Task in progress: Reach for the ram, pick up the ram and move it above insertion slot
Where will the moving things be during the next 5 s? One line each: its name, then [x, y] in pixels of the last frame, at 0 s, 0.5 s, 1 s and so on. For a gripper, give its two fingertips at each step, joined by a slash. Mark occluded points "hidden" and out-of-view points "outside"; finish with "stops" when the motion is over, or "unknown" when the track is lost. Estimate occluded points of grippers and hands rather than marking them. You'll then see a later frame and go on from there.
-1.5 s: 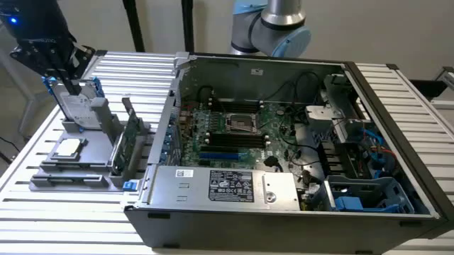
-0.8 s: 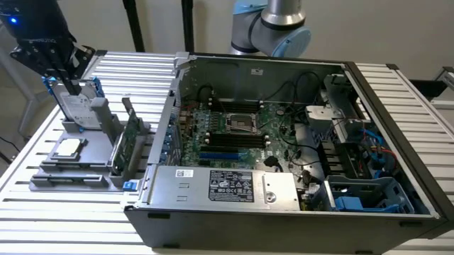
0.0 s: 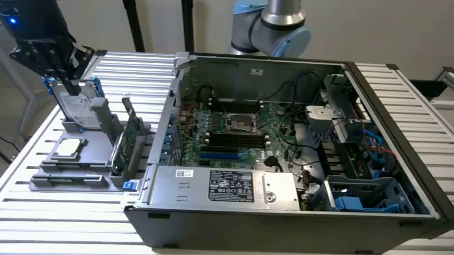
gripper: [81, 92]/[81, 92] [77, 99]/[77, 99] [71, 108]/[71, 108] [63, 115]/[62, 115] [52, 121]/[52, 121] [39, 125]/[38, 125] [33, 125]/[33, 125] stops

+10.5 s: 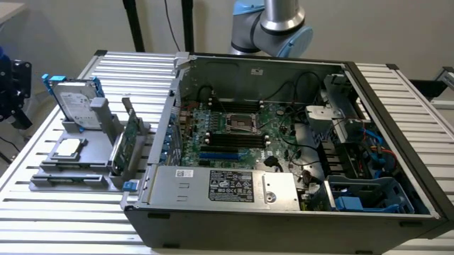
gripper: [28, 129]/[28, 129] [29, 129]/[28, 130] [30, 130]/[30, 131] [32, 131]/[32, 131] [35, 128]/[31, 136] [43, 128]/[35, 143] [48, 132]/[40, 147] [50, 137]/[43, 152] [52, 141]/[45, 157] [53, 146]/[46, 162] [55, 151]/[48, 167]

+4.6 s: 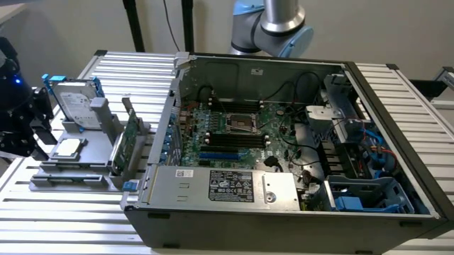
gripper: [54, 147]/[47, 163] [55, 152]/[49, 168] [57, 156]/[50, 172] [59, 159]/[52, 175] [61, 162]/[54, 178] [63, 165]/[56, 180] [64, 167]/[58, 183] [66, 170]/[60, 185] [68, 172]/[62, 188] [70, 175]/[64, 190] [72, 176]/[67, 191]

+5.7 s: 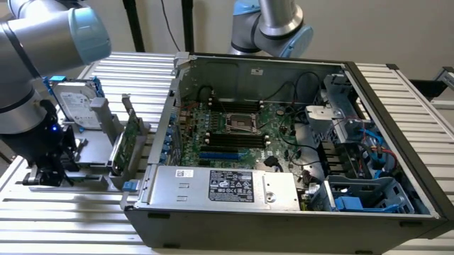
green RAM stick: [69, 178] [69, 178] [69, 178] [69, 178] [68, 178] [67, 176] [66, 175] [63, 171] [59, 165] [54, 159] [48, 152]
gripper: [74, 175]/[68, 190] [74, 175]/[69, 189] [74, 177]/[70, 188] [73, 181]/[72, 183] [73, 181]/[72, 183] [72, 181]/[72, 182] [71, 178]/[70, 180] [68, 174]/[67, 175] [64, 168]/[63, 169] [59, 161]/[58, 162] [55, 155]/[55, 156]

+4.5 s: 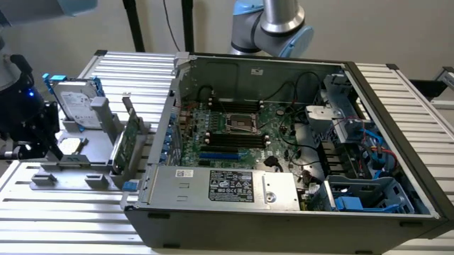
green RAM stick: [54, 159] [48, 152] [43, 144] [41, 133] [39, 121] [39, 107] [42, 97] [48, 92] [56, 86] [67, 85] [75, 85]
gripper: [59, 161]/[58, 162] [55, 155]/[55, 156] [52, 146]/[51, 148] [52, 135]/[51, 136] [53, 121]/[52, 123] [54, 107]/[53, 109] [55, 93]/[54, 94] [63, 87]/[62, 89] [75, 86]/[74, 87] [87, 85]/[86, 86] [99, 84]/[99, 85]

